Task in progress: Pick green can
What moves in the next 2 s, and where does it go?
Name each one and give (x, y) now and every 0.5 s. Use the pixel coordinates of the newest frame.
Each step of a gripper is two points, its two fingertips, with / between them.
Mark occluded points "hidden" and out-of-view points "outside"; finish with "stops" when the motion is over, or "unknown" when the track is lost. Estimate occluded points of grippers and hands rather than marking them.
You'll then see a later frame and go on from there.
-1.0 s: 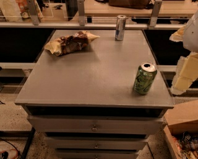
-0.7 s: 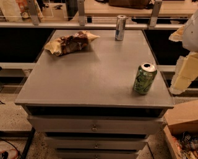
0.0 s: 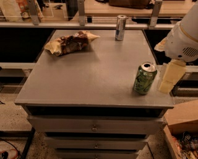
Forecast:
green soda can: (145, 78) (145, 78) (144, 78) (144, 77) (144, 73)
robot gripper: (161, 92)/(155, 48) (150, 94)/(146, 57) (143, 88)/(141, 62) (140, 82)/(139, 62) (140, 78)/(139, 58)

